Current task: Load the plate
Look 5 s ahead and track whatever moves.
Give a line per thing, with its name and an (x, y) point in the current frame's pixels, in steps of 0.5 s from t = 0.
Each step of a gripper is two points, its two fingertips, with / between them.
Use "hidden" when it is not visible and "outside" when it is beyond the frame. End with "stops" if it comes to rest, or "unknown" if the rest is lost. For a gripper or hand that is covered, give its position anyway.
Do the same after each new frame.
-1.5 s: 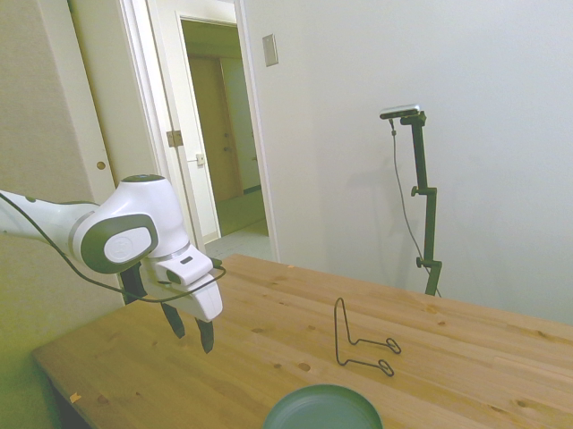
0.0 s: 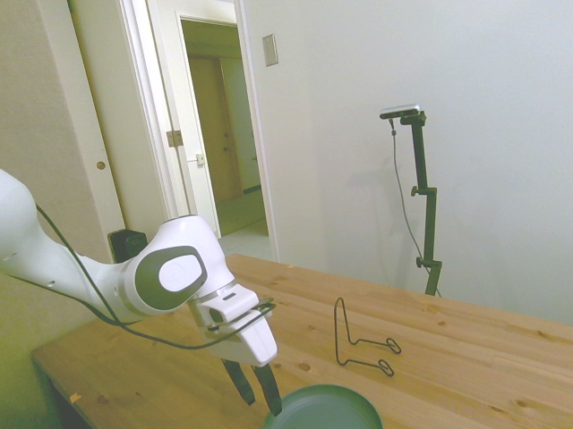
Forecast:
green plate: (322, 424) (322, 424) (322, 424) (329, 425) (323, 425) (311, 398) (293, 337) (281, 317) (295, 305) (325, 283) (340, 287)
gripper: (274, 405)/(251, 396) (286, 410)/(262, 401) (289, 416)/(274, 410) (284, 416)/(279, 414) (284, 410)/(284, 410) (274, 364)/(274, 364) (255, 286)/(255, 286) (246, 272)/(246, 272) (266, 261)/(266, 261) (296, 241)/(296, 241) (312, 247)/(312, 247)

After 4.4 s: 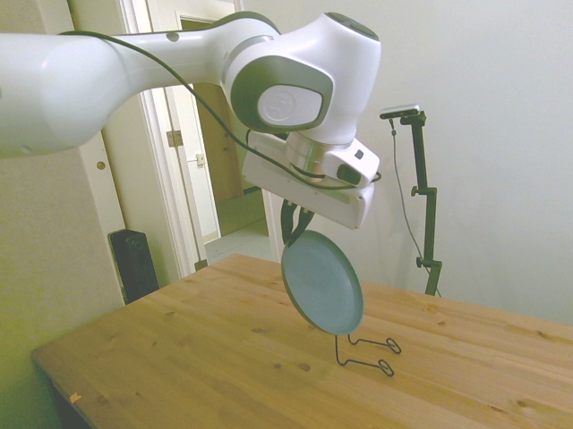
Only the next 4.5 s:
green plate: (322, 282) (338, 286) (348, 293) (351, 298) (351, 307) (351, 308) (347, 310) (347, 312) (348, 314) (350, 317)
gripper: (290, 241)/(290, 241) (309, 245)/(309, 245) (323, 253)/(323, 253) (324, 253)/(324, 253) (329, 268)/(329, 268) (325, 269)/(325, 269) (322, 270)/(322, 270) (329, 276)/(329, 276) (333, 277)/(333, 277) (335, 274)/(335, 274)

